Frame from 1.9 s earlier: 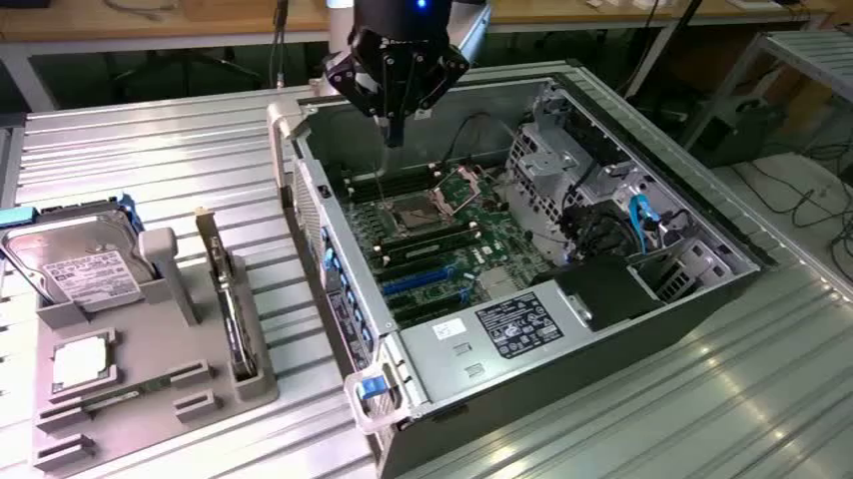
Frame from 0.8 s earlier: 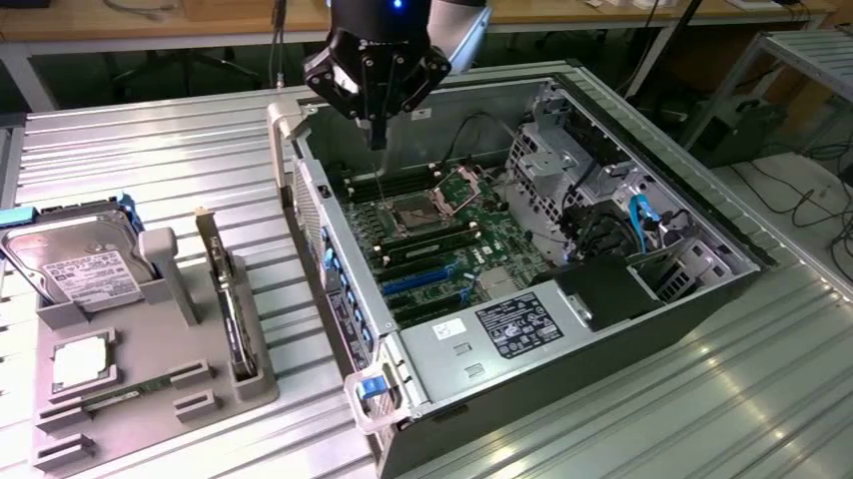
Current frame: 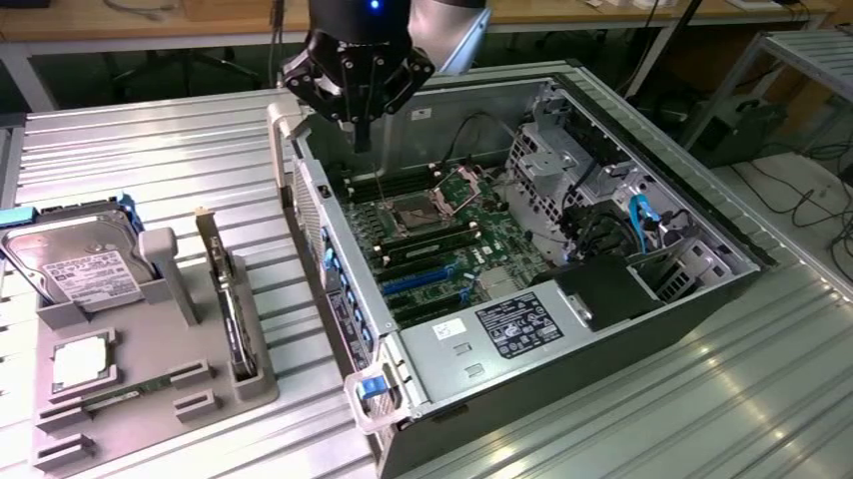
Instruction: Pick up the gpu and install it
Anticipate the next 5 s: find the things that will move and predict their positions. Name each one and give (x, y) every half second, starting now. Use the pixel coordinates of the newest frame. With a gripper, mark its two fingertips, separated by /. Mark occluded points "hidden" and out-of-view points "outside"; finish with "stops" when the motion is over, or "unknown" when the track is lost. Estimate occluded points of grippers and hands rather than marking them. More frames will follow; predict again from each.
gripper: (363, 146)/(362, 146) (353, 148)/(352, 148) (345, 149)/(344, 149) (337, 150)/(337, 151) (330, 152)/(329, 152) (322, 153)/(322, 153) (316, 154)/(315, 154) (310, 155)/(309, 155) (303, 156)/(303, 156) (295, 158)/(294, 158) (285, 160)/(284, 160)

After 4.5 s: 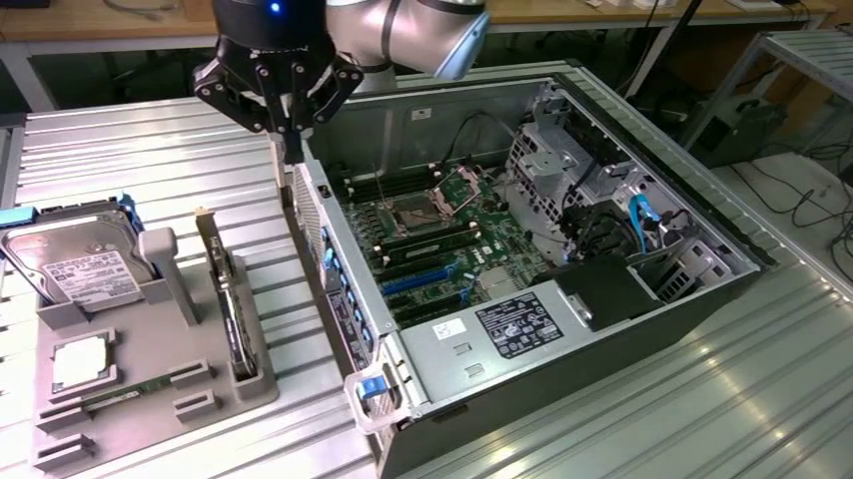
gripper: (295, 158)/(294, 158) (285, 160)/(284, 160) (278, 166)/(277, 166) (268, 169)/(267, 169) (256, 172)/(256, 172) (245, 175)/(245, 175) (233, 179)/(232, 179) (213, 187)/(213, 187) (200, 194)/(199, 194) (190, 198)/(189, 198) (189, 198)/(189, 198)

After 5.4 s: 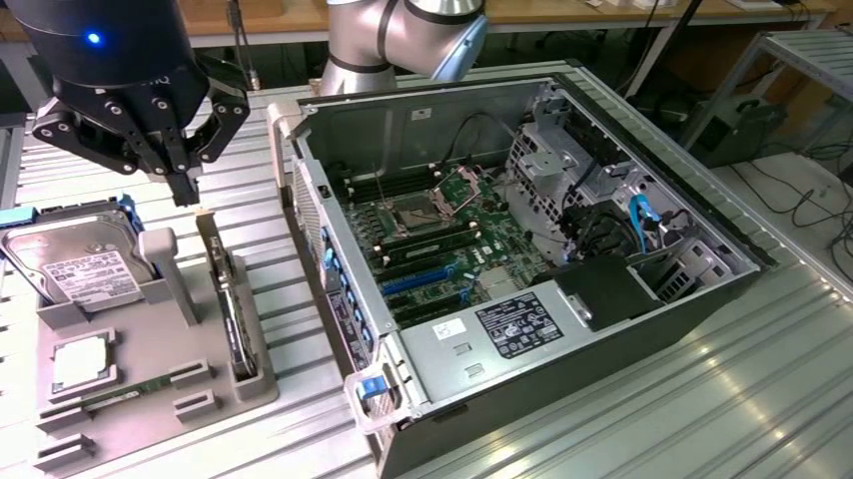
gripper: (190, 198)/(189, 198) (190, 198)/(189, 198) (204, 196)/(174, 201) (215, 193)/(162, 202) (221, 191)/(154, 204) (221, 194)/(155, 207) (222, 195)/(156, 208) (222, 195)/(156, 209) (222, 196)/(156, 209) stops

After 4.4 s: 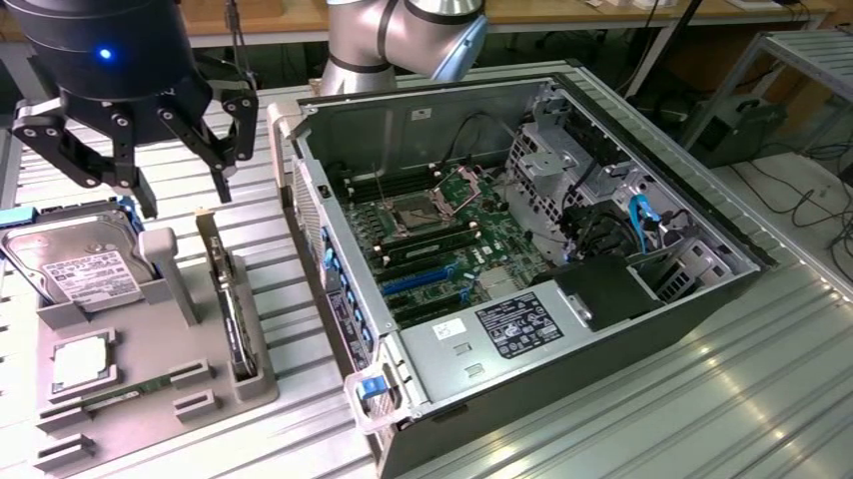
gripper: (222, 197)/(157, 210) (223, 200)/(157, 214) (223, 209)/(158, 222) (224, 215)/(160, 228) (224, 218)/(161, 231) (225, 222)/(162, 235) (226, 225)/(163, 238) (227, 227)/(165, 240) (229, 228)/(166, 241) stops

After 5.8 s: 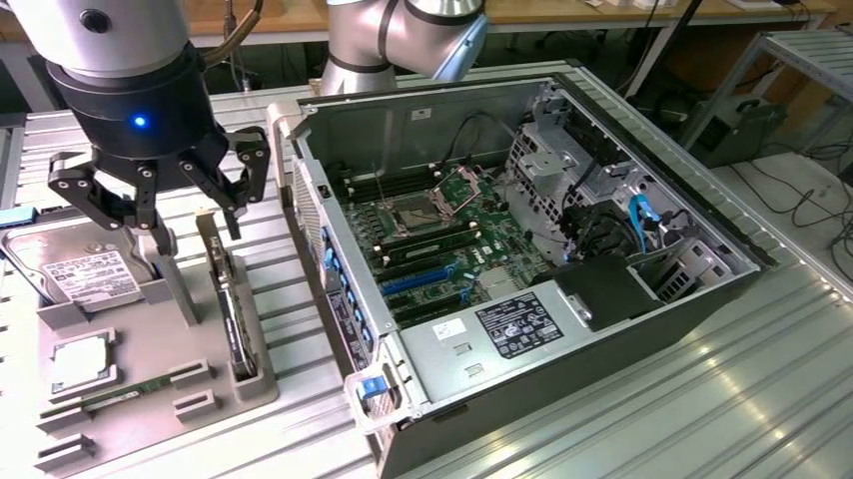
gripper: (232, 234)/(171, 247) (233, 235)/(172, 249) (233, 237)/(172, 250) (234, 243)/(174, 257) (235, 248)/(176, 262) (236, 250)/(176, 263) (236, 251)/(177, 264) (237, 252)/(178, 266) (237, 253)/(178, 267) stops

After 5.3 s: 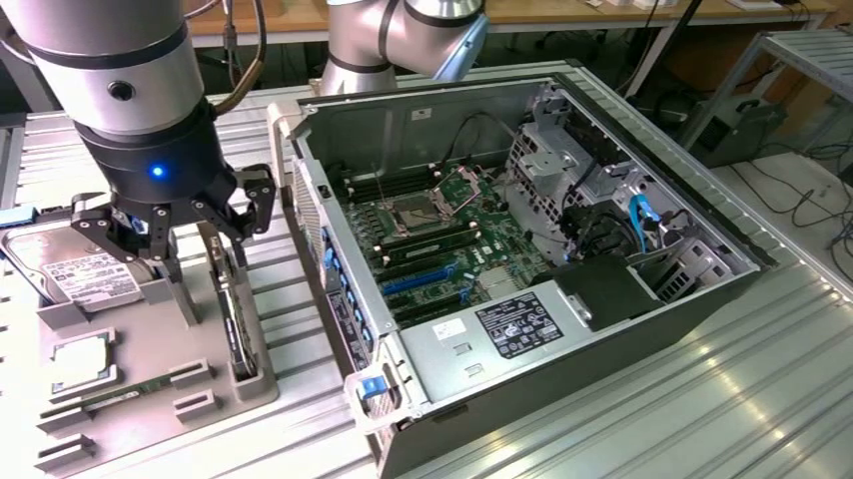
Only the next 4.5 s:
gripper: (239, 261)/(181, 275) (240, 264)/(183, 278) (242, 269)/(186, 283) (244, 273)/(188, 287) (246, 276)/(191, 290) (246, 280)/(192, 293) (248, 285)/(194, 298) (249, 292)/(196, 306) (251, 298)/(199, 312) (252, 303)/(201, 316)

